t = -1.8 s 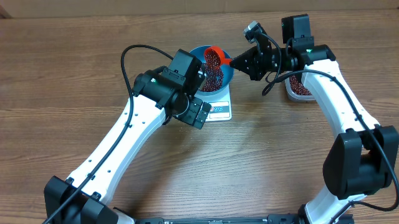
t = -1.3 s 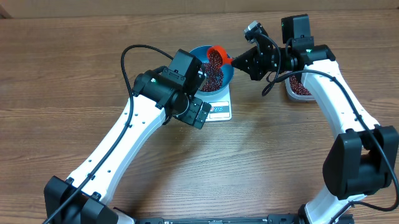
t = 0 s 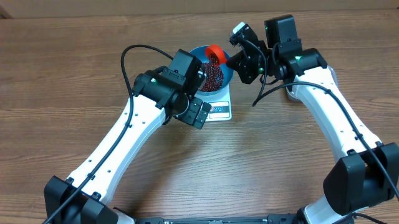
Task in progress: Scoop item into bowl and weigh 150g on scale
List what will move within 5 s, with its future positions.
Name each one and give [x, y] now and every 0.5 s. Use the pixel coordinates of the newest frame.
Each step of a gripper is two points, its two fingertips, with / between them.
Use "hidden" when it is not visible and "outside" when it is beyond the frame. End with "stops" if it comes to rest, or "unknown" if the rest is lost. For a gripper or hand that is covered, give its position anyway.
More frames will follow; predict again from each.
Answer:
red measuring scoop: [216, 54] [212, 61] [214, 61] [216, 58] hidden hidden hidden hidden [315, 91] [310, 89] [303, 86]
robot's right gripper: [230, 64]/[230, 64] [225, 69]/[225, 69] [226, 71]/[226, 71] [226, 70]/[226, 70] [257, 55]/[257, 55] [320, 62]/[320, 62] [319, 80]/[319, 80] [319, 85]/[319, 85] [313, 89]/[313, 89] [301, 90]/[301, 90] [304, 88]/[304, 88]

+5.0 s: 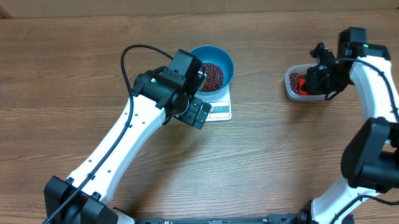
red measuring scoop: [303, 86] [303, 84] [305, 83] [309, 83] [312, 80] [308, 73] [276, 67] [245, 62] [229, 60] [224, 60] [219, 61]
robot's right gripper: [304, 88]/[304, 88] [309, 85]/[309, 85] [314, 85]/[314, 85] [320, 87]/[320, 87] [325, 85]/[325, 85] [323, 79]/[323, 79] [301, 70]/[301, 70] [258, 68]/[258, 68] [239, 66]/[239, 66] [235, 64]/[235, 64] [234, 63]/[234, 63]

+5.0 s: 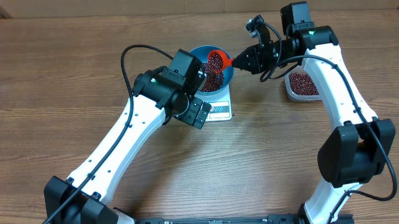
red measuring scoop: [219, 61] [216, 60] [209, 62] [210, 62] [214, 58] [216, 57] [213, 60] [212, 64] [211, 59] [213, 56] [212, 60]
robot's right gripper: [234, 63]/[234, 63] [231, 63]/[231, 63] [224, 65]/[224, 65] [224, 65]/[224, 65] [228, 63]/[228, 63] [229, 62]/[229, 62] [223, 66]/[223, 66] [226, 71]/[226, 71] [224, 68]/[224, 68] stops

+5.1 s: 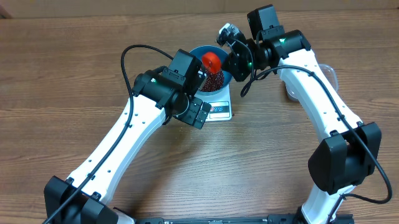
red measuring scoop: [211, 62] [213, 62] [221, 55] [300, 51] [318, 67] [316, 82] [310, 88] [302, 85] [301, 83] [300, 83] [304, 82]
robot's right gripper: [224, 67]/[224, 67] [226, 66]/[226, 66] [236, 59]/[236, 59] [317, 52]/[317, 52] [322, 75]/[322, 75] [319, 83]/[319, 83] [307, 86]/[307, 86] [300, 83]/[300, 83] [305, 81]/[305, 81] [304, 82]/[304, 82] [313, 84]/[313, 84]

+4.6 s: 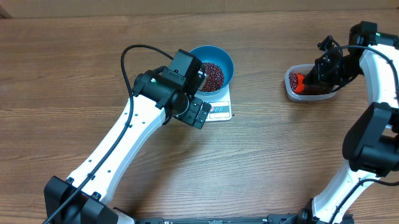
red measuring scoop: [300, 83] [305, 81] [309, 80] [314, 78] [303, 73] [278, 65] [236, 55] [222, 60] [218, 63] [215, 65] [214, 64]
robot's right gripper: [305, 82]/[305, 82] [315, 84]/[315, 84] [321, 83]/[321, 83] [330, 82]/[330, 82] [327, 79]/[327, 79] [291, 71]/[291, 71] [253, 58]/[253, 58] [234, 64]/[234, 64] [232, 64]/[232, 64] [231, 65]/[231, 65] [229, 66]/[229, 66]

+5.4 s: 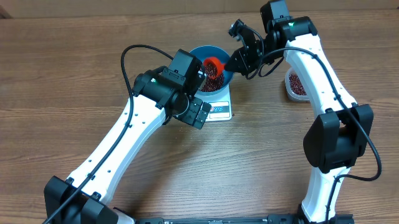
red measuring scoop: [214, 67] [213, 66] [211, 65] [216, 58] [216, 52] [215, 54] [215, 59] [213, 60] [213, 58] stops
robot's right gripper: [228, 67]/[228, 67] [225, 66]/[225, 66] [223, 66]/[223, 66] [227, 60]/[227, 60] [230, 55]/[230, 55] [228, 58]/[228, 58] [228, 63]/[228, 63] [226, 64]/[226, 64] stops

